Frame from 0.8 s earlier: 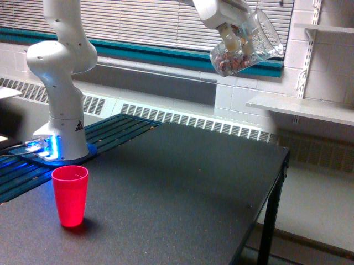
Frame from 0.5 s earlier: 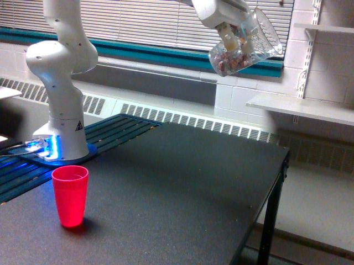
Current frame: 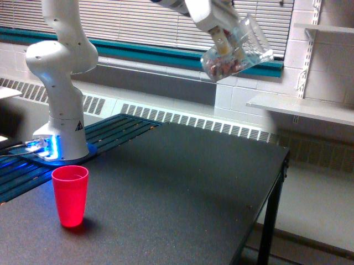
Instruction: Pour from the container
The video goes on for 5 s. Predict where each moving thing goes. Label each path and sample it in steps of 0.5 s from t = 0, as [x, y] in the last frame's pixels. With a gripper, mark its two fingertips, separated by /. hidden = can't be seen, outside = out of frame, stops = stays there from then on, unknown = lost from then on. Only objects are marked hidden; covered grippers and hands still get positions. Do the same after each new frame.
clear plastic container: [237, 50] [200, 72] [164, 97] [133, 110] [102, 120] [68, 132] [48, 141] [36, 146] [28, 149] [31, 149] [34, 149]
reddish beans: [222, 67] [186, 89] [150, 111] [119, 124] [87, 131] [53, 140] [32, 147] [21, 152] [13, 154] [17, 153] [21, 153]
gripper: [233, 59]/[234, 60] [209, 78]/[210, 79] [162, 103]/[164, 104] [133, 119]/[134, 120] [101, 124]/[103, 125] [68, 135]/[70, 135] [36, 145]/[39, 146] [31, 151]/[33, 151] [24, 152]/[26, 153] [28, 153]/[30, 153] [33, 149]/[34, 150]

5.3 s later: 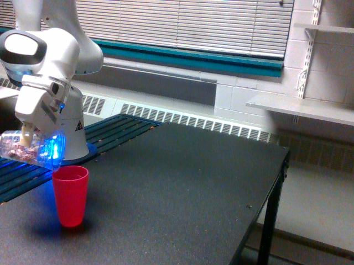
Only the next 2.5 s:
clear plastic container: [33, 149] [32, 150] [32, 151] [38, 151] [41, 149] [42, 145]
reddish beans: [22, 153] [24, 155] [34, 160] [60, 181] [74, 202] hidden
gripper: [32, 150]/[33, 151] [30, 151]/[31, 152] [30, 152]/[30, 153] [37, 153]/[38, 154] [39, 152]/[40, 153] [46, 137]/[48, 138]

